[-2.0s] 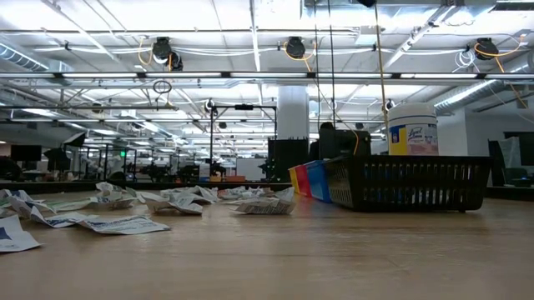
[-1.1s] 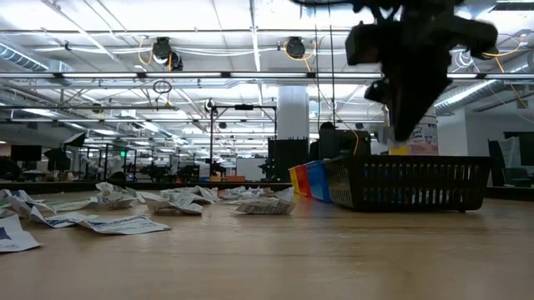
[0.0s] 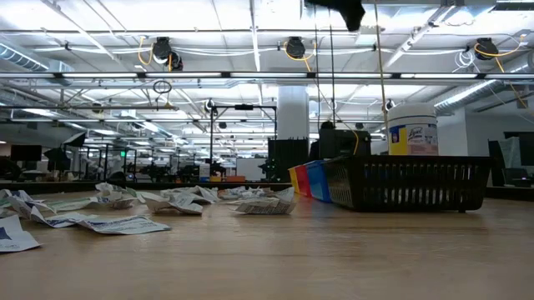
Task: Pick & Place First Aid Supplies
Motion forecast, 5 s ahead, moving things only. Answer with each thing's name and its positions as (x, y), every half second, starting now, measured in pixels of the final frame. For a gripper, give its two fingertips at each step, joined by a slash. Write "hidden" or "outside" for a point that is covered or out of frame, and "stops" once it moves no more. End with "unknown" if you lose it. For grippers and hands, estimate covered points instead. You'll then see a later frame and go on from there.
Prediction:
robot's left gripper: outside outside (199, 32)/(214, 7) (143, 82)/(170, 77) (151, 142)/(179, 142) (161, 186)/(191, 182) (153, 202)/(183, 201) (165, 185)/(167, 185) (198, 96)/(198, 95) outside outside

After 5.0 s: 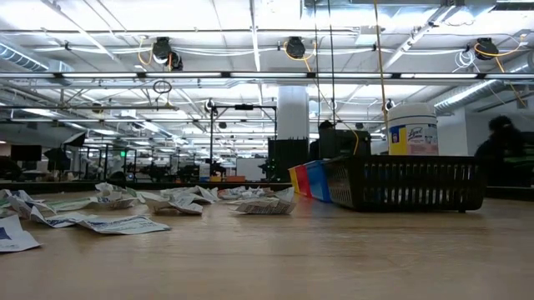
robot's left gripper: outside outside outside outside outside outside outside outside (165, 63)/(188, 51) (152, 96)/(177, 94) (163, 137)/(188, 140)
robot's right gripper: outside outside outside outside (373, 69)/(373, 69) (391, 142)/(390, 142) (351, 69)/(341, 83) outside outside outside outside

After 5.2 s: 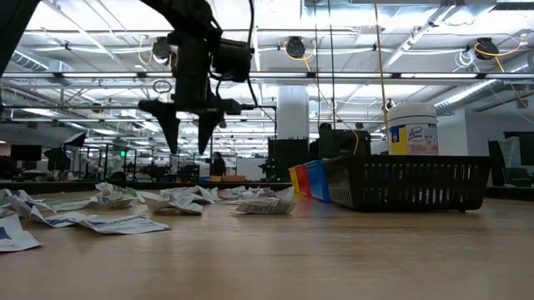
white first aid packet: (185, 191) (185, 191) (189, 188) hidden hidden hidden hidden hidden hidden (365, 77) (385, 148)
robot's left gripper: (173, 156)/(199, 157) (171, 194)/(200, 192) (184, 193)/(187, 193) (196, 137)/(196, 137) (208, 40)/(208, 40) outside outside outside outside outside outside
robot's right gripper: outside outside outside outside outside outside outside outside outside (360, 82)/(360, 82) (392, 141)/(388, 142)

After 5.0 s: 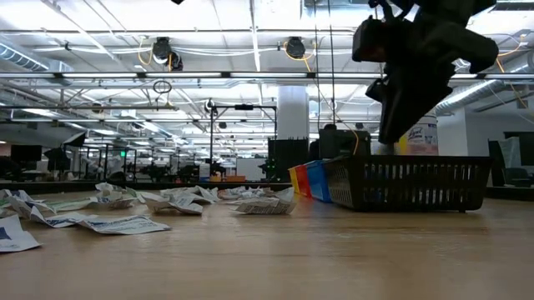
white first aid packet: (171, 191) (171, 191) (171, 191) (171, 191) (171, 191) (171, 191) (171, 191) (171, 191) (167, 180) (161, 167) (176, 75)
robot's left gripper: outside outside outside (200, 40)/(211, 24) (164, 89)/(177, 82) (170, 96)/(182, 92) (174, 139)/(184, 138) (172, 177)/(182, 178) (171, 195)/(180, 196) (163, 175)/(163, 175) (182, 69)/(183, 68)
robot's right gripper: (392, 141)/(388, 142) (320, 28)/(315, 51) outside outside outside outside outside outside outside outside outside

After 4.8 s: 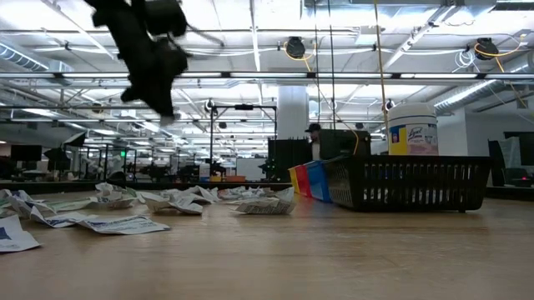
white first aid packet: (168, 119) (180, 52) hidden hidden hidden hidden (408, 27) (399, 97) hidden hidden hidden
robot's left gripper: (174, 114)/(175, 114) outside outside outside outside outside outside outside outside outside outside
robot's right gripper: outside outside outside outside outside outside (394, 28)/(394, 28) (386, 98)/(385, 98) (409, 163)/(405, 165) (344, 82)/(338, 102) outside

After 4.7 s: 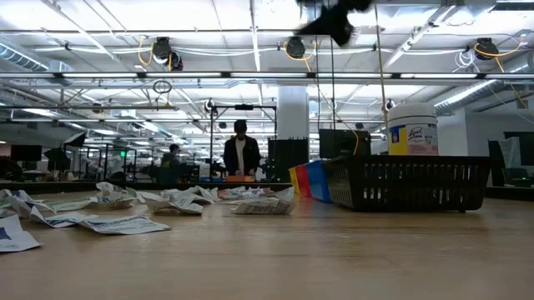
white first aid packet: (174, 193) (174, 193) (174, 193) (174, 193) (174, 193) (174, 193) (174, 189) (174, 182) (174, 176) hidden hidden
robot's left gripper: outside outside (199, 60)/(212, 49) (167, 94)/(183, 89) (166, 114)/(181, 114) (165, 162)/(182, 162) (162, 185)/(179, 184) (157, 198)/(174, 199) (171, 172)/(172, 172) (201, 73)/(202, 73) outside
robot's right gripper: (300, 4)/(298, 34) outside outside outside outside outside outside outside outside outside outside

